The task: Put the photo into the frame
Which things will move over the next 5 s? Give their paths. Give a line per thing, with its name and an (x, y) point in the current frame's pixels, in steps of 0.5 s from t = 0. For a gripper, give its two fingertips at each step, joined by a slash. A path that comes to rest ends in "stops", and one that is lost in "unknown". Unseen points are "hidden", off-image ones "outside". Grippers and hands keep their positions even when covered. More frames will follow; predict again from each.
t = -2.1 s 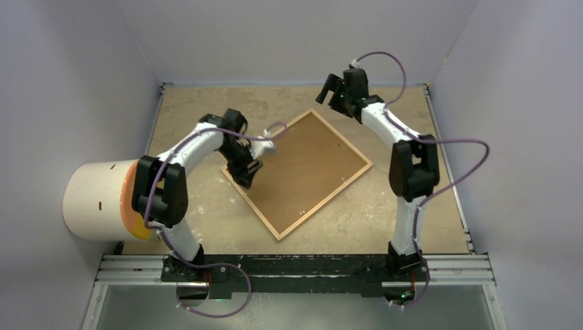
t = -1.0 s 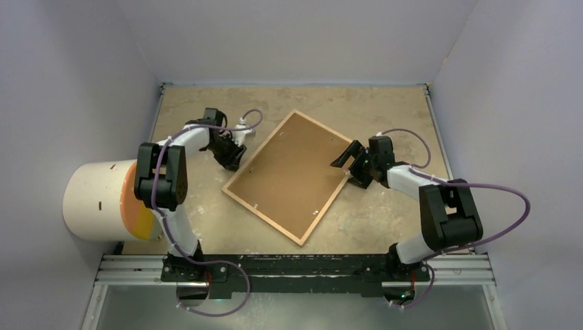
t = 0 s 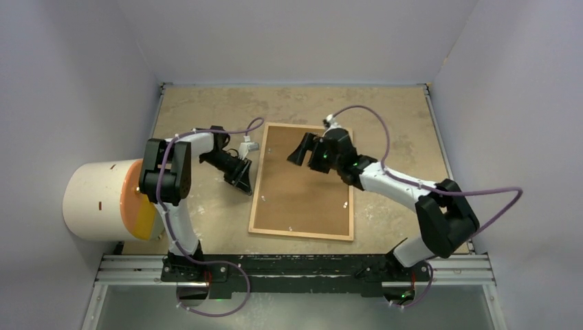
robot's right gripper: (290, 157)/(307, 163) (261, 190)/(277, 192) (252, 192)/(267, 193) (248, 198)/(263, 198) (246, 197)/(261, 198) (248, 195)/(263, 199) (245, 196)/(260, 200) (245, 193)/(260, 198) (247, 188)/(261, 194) stops

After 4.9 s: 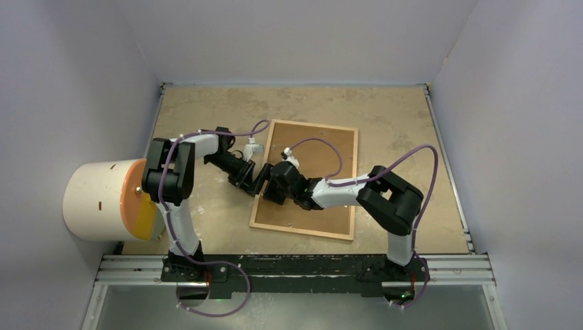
robot's left gripper: (254, 193)/(255, 194) (254, 193)/(256, 194) (248, 186)/(250, 187) (250, 194)/(252, 196) (257, 201)/(259, 204) (256, 187)/(257, 191) (262, 176)/(264, 177) (263, 179)/(265, 179) (263, 181)/(265, 181) (264, 182)/(265, 183) (259, 160)/(262, 161)
robot's right gripper: (249, 188)/(263, 195) (249, 182)/(262, 190) (254, 176)/(269, 183) (328, 145)/(344, 159) (329, 147)/(345, 160) (322, 137)/(339, 148) (266, 194)/(283, 199) (259, 200)/(273, 205) (257, 194)/(272, 199) (256, 192)/(270, 198) (271, 140)/(284, 147)

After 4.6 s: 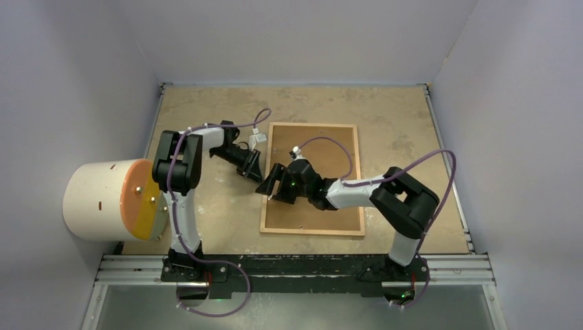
robot's left gripper: (263, 182)/(265, 183) (261, 160)/(263, 161) (265, 163)/(267, 163) stops
robot's right gripper: (258, 189)/(272, 195) (269, 139)/(282, 145) (267, 142)/(280, 148) (265, 141)/(276, 146) (267, 145)/(279, 150) (262, 147)/(273, 153) (266, 148)/(278, 153) (267, 145)/(279, 150) (265, 145)/(276, 150) (264, 143)/(275, 150) (266, 148)/(277, 154)

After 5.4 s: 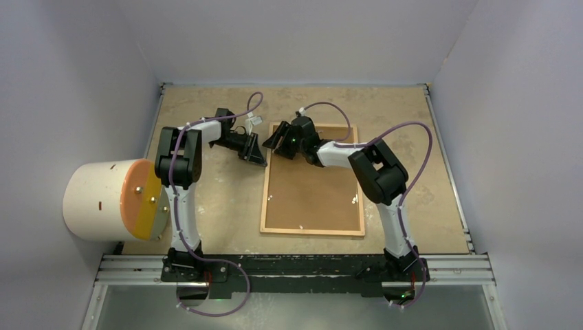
wooden picture frame: (312, 179) (312, 178) (312, 177) (312, 174) (312, 174) (311, 174) (309, 171) (302, 172) (296, 173) stops
robot's left gripper: (265, 164)/(267, 164) (265, 164)/(267, 165) (265, 164)/(266, 165) (264, 166)/(266, 167) (251, 181)/(254, 183) (259, 190)/(261, 193) (273, 210)/(274, 215) (259, 180)/(263, 189) (192, 114)/(211, 126) (211, 141)/(221, 145) (228, 161)/(236, 166)
robot's right gripper: (265, 145)/(275, 151) (264, 144)/(273, 151) (262, 142)/(271, 151) (258, 141)/(267, 152) (329, 114)/(344, 129) (349, 135)/(363, 152) (292, 117)/(308, 126) (293, 120)/(313, 126) (330, 130)/(347, 143) (332, 132)/(349, 144) (334, 146)/(353, 158)

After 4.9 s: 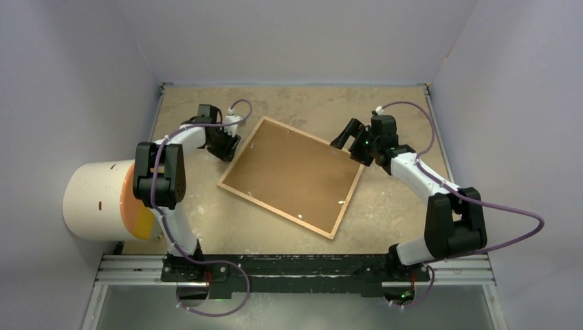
wooden picture frame: (294, 175) (306, 184) (311, 188) (311, 188) (311, 188) (311, 188) (311, 188) (311, 188) (311, 188) (313, 189) (320, 193)
robot's left gripper: (225, 155)/(233, 160) (237, 184)/(242, 190) (243, 172)/(247, 176) (246, 178)/(248, 179) (246, 178)/(248, 179) (246, 178)/(248, 179) (244, 177)/(247, 180) (222, 166)/(231, 176) (211, 176)/(222, 191) (211, 181)/(222, 196) (211, 178)/(222, 196)
robot's right gripper: (332, 143)/(350, 155) (320, 149)/(338, 158) (263, 159)/(278, 164) (252, 160)/(264, 166) (250, 160)/(261, 167) (248, 157)/(259, 166) (253, 161)/(265, 169) (278, 202)/(288, 195) (286, 231)/(294, 220) (290, 229)/(297, 221) (292, 224)/(292, 224)

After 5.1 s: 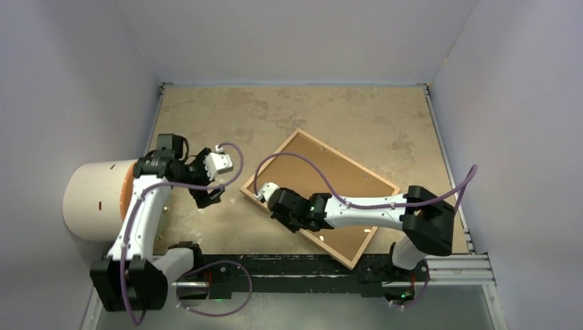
wooden picture frame: (322, 194) (305, 186) (303, 181) (302, 174) (297, 172) (293, 170) (291, 168) (274, 164) (296, 159) (294, 176) (294, 181)
robot's left gripper: (212, 175)/(221, 200) (220, 161)/(221, 191) (239, 156)/(232, 179) (247, 156)/(245, 163) (246, 155)/(245, 162) (246, 153)/(245, 161) (247, 138)/(245, 159) (195, 64)/(218, 90) (203, 109)/(225, 128) (201, 156)/(223, 169) (204, 158)/(225, 170)
robot's right gripper: (288, 220)/(288, 220) (272, 198)/(272, 198) (270, 189)/(270, 189) (270, 180)/(275, 175) (277, 192)/(292, 173) (290, 184)/(297, 173) (290, 178)/(295, 171) (272, 137)/(278, 133) (320, 133)/(325, 134) (333, 175)/(338, 177) (334, 175)/(352, 182)

